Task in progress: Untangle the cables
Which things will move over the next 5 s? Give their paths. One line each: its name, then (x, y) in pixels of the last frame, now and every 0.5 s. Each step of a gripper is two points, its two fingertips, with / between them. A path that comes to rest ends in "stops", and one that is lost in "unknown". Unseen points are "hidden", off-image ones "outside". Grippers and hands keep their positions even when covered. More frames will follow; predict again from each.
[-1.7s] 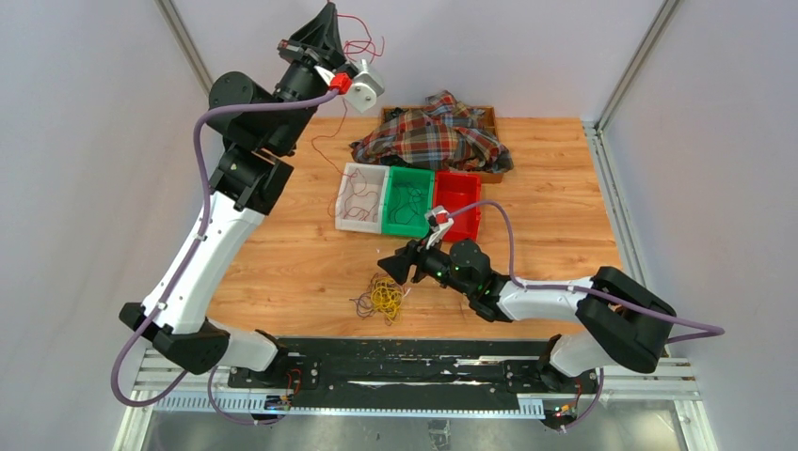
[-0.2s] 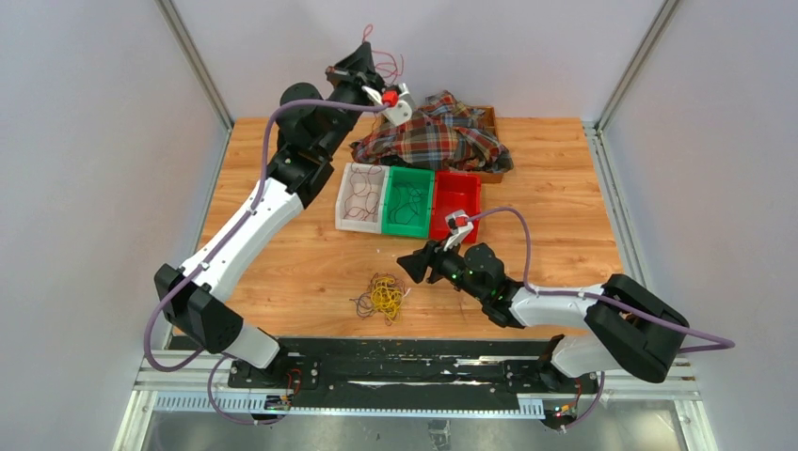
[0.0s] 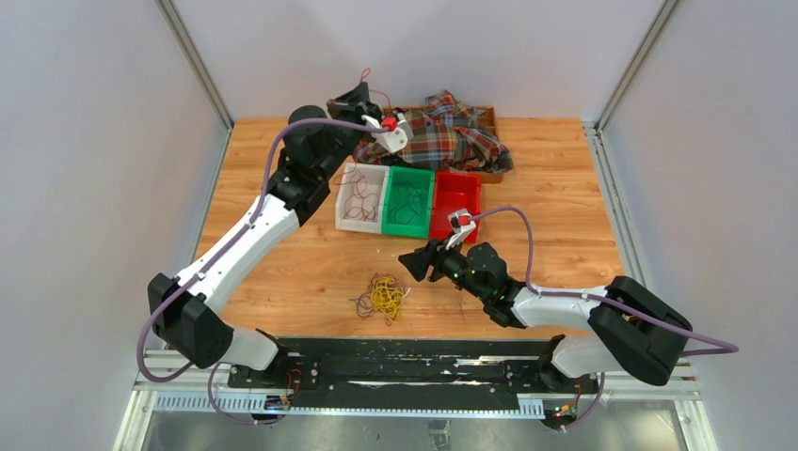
red cable: (364, 164) (363, 186) (363, 196) (363, 199) (363, 199) (363, 199) (363, 199) (363, 199) hidden hidden hidden
robot's left gripper: (365, 85)/(365, 85) (360, 123)/(360, 123) (356, 146)/(356, 146) (361, 169)/(361, 169) (362, 176)/(365, 181) (354, 151)/(370, 180) (360, 184)/(372, 210) (379, 257)/(377, 285) (388, 258)/(384, 278) (386, 263)/(384, 271) (387, 249)/(387, 249)
robot's right gripper: (400, 256)/(414, 250) (401, 255)/(414, 250) (404, 253)/(416, 248) (407, 251)/(419, 248) (410, 252)/(422, 248) (411, 252)/(422, 249) (411, 252)/(423, 249) (423, 256)/(432, 254) (444, 255)/(449, 254) (444, 258)/(448, 258) (433, 259)/(448, 255)

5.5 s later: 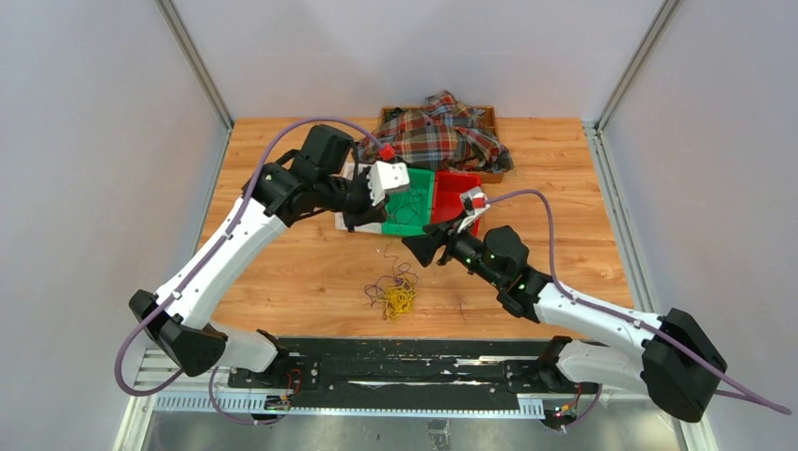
red cable: (391, 282) (396, 268) (384, 240) (372, 208) (337, 137) (301, 66) (323, 98) (349, 136) (362, 162) (363, 168) (363, 169)
purple cable: (391, 289) (398, 287) (386, 283) (374, 279) (377, 276) (380, 273) (382, 277) stops
yellow cable: (399, 300) (405, 299) (395, 294) (385, 289) stops
robot's left gripper: (387, 220)/(387, 220) (385, 202)/(385, 202) (379, 156)/(379, 156) (362, 98)/(362, 98) outside outside outside (327, 32)/(327, 32) (356, 55)/(356, 55) stops
robot's right gripper: (403, 239)/(420, 228) (373, 246)/(386, 233) (368, 254)/(377, 247) (366, 270)/(375, 263) (371, 282)/(379, 276) (384, 284)/(393, 278) (390, 279)/(401, 272) (404, 257)/(423, 248) (413, 258)/(432, 250) (421, 261)/(440, 254) (422, 261)/(440, 254)

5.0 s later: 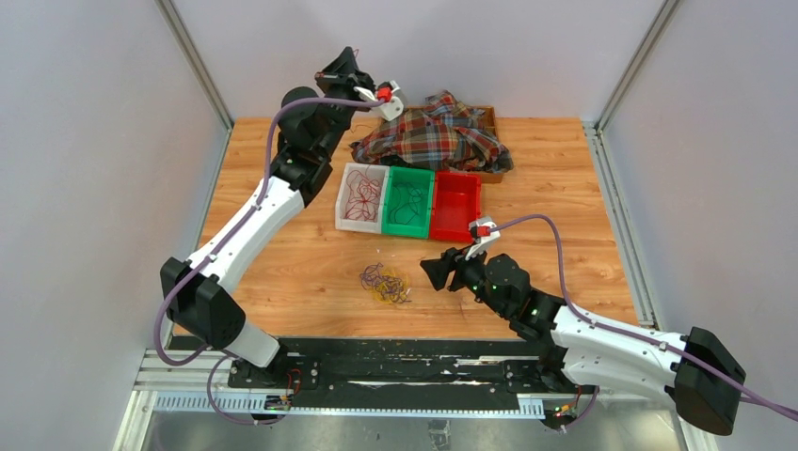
red cable: (363, 168) (363, 180) (363, 191) (362, 204) stops
robot's left gripper: (350, 50)/(350, 50) (346, 84)/(346, 84) (366, 136)/(366, 136) (369, 188)/(369, 188) (366, 169)/(366, 169) (368, 175)/(368, 175) (370, 189)/(370, 189) (361, 166)/(376, 192) (363, 159)/(378, 189) (363, 234)/(370, 263) (366, 270)/(368, 295)
robot's right gripper: (422, 261)/(440, 254) (422, 262)/(439, 255) (422, 263)/(440, 256) (423, 263)/(440, 256) (424, 262)/(442, 256) (431, 256)/(448, 251) (433, 256)/(451, 252) (435, 255)/(452, 250) (437, 254)/(454, 250) (433, 263)/(457, 256) (436, 285)/(458, 275)

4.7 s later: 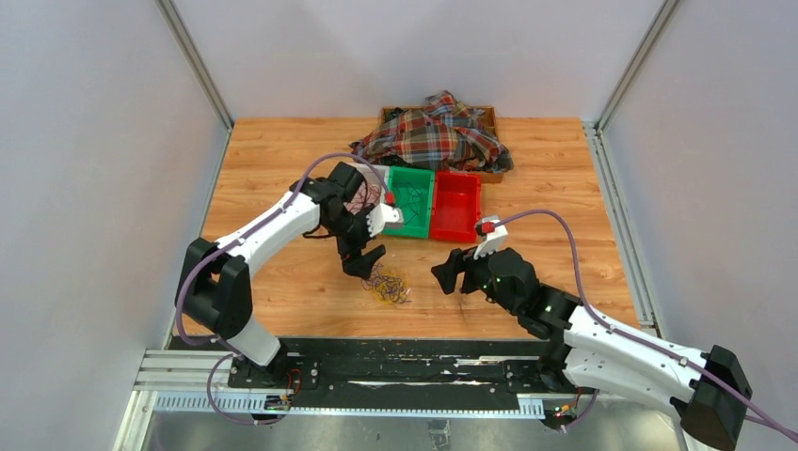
purple cable: (384, 283) (388, 285) (385, 275) (383, 264) (382, 255) (385, 254) stops
yellow cable: (390, 288) (391, 289) (386, 282) (382, 274) (380, 273) (381, 277) (381, 281) (386, 293) stops
robot's left gripper: (365, 250)/(370, 278) (369, 267)/(371, 286) (367, 280)/(367, 287) (373, 253)/(373, 253) (372, 244)/(372, 244) (375, 240)/(375, 240) (375, 223)/(375, 223) (368, 223)/(368, 223) (365, 225)/(365, 225) (363, 223)/(363, 223) (362, 215)/(362, 215)
robot's right gripper: (434, 267)/(458, 259) (437, 288)/(457, 278) (434, 288)/(454, 278) (425, 280)/(446, 267) (393, 254)/(414, 235) (377, 239)/(394, 224) (391, 256)/(402, 248) (404, 263)/(421, 253) (387, 247)/(404, 229) (368, 244)/(380, 230) (370, 245)/(377, 238)

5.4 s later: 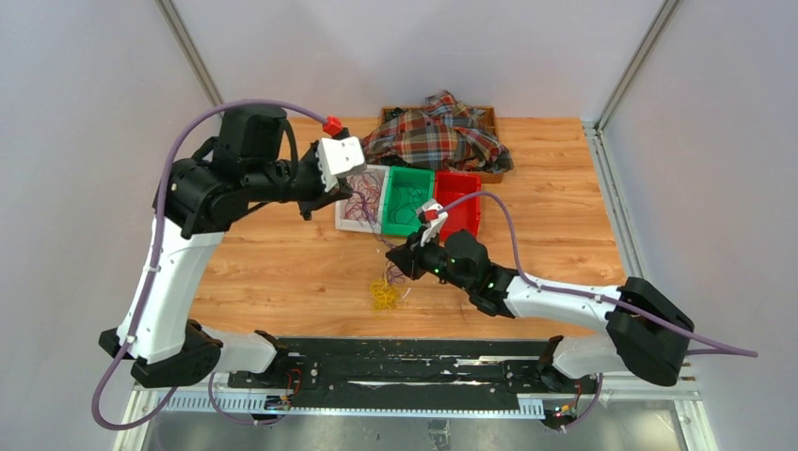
purple cable: (390, 253) (403, 245) (402, 253) (403, 281) (406, 285) (405, 281) (398, 268) (390, 268) (388, 251) (390, 234) (385, 227)
yellow cable: (385, 294) (397, 286) (442, 277) (430, 284) (428, 285) (427, 286) (409, 277) (399, 283) (393, 280) stops
robot's left gripper: (353, 194)/(353, 194) (330, 184)/(330, 184) (327, 232)/(328, 238) (359, 233)/(365, 272) (394, 258)/(397, 291) (397, 264)/(397, 264) (392, 218)/(392, 218) (386, 217)/(386, 217) (385, 212)/(385, 212) (379, 172)/(379, 172) (360, 119)/(360, 119)
robot's right gripper: (386, 253)/(389, 252) (417, 248)/(418, 248) (436, 242)/(437, 241) (420, 248)/(421, 247) (421, 247)/(422, 247) (422, 246)/(423, 245) (416, 249)/(432, 239) (400, 239)/(417, 217) (373, 238)/(381, 226) (378, 258)/(386, 248) (389, 272)/(398, 264)

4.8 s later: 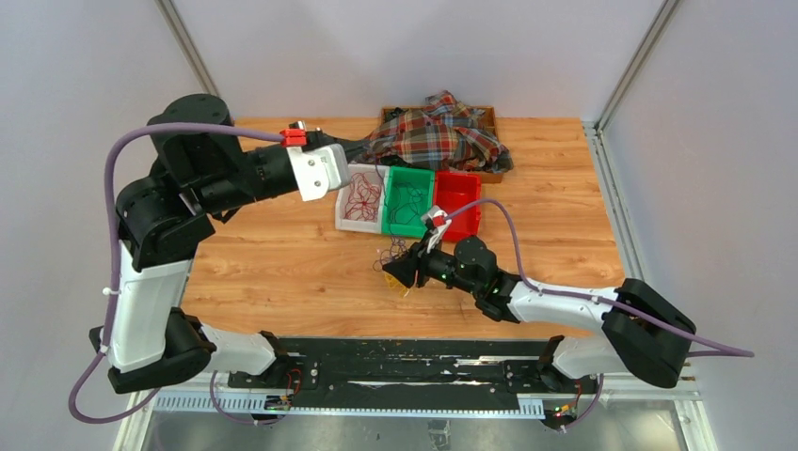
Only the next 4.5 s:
purple cable: (391, 233) (377, 219) (333, 196) (343, 201) (350, 203) (341, 205) (342, 216) (341, 210) (361, 211) (385, 214)
yellow cable: (395, 279) (382, 276) (349, 255) (362, 265) (368, 269) (357, 266) (360, 277) (350, 262) (377, 268) (410, 278)
robot's left gripper: (370, 145)/(370, 145) (338, 64)/(338, 64) (290, 15)/(290, 15) (291, 30)/(291, 30) (297, 40)/(297, 40) (304, 47)/(304, 47) (303, 48)/(303, 48) (300, 49)/(300, 49) (278, 34)/(278, 34) outside
robot's right gripper: (384, 265)/(391, 258) (397, 274)/(404, 268) (413, 272)/(417, 270) (355, 249)/(374, 229) (343, 234)/(351, 226) (347, 242)/(356, 231) (340, 240)/(350, 228) (344, 231)/(344, 230) (408, 259)/(409, 258) (454, 284)/(455, 284)

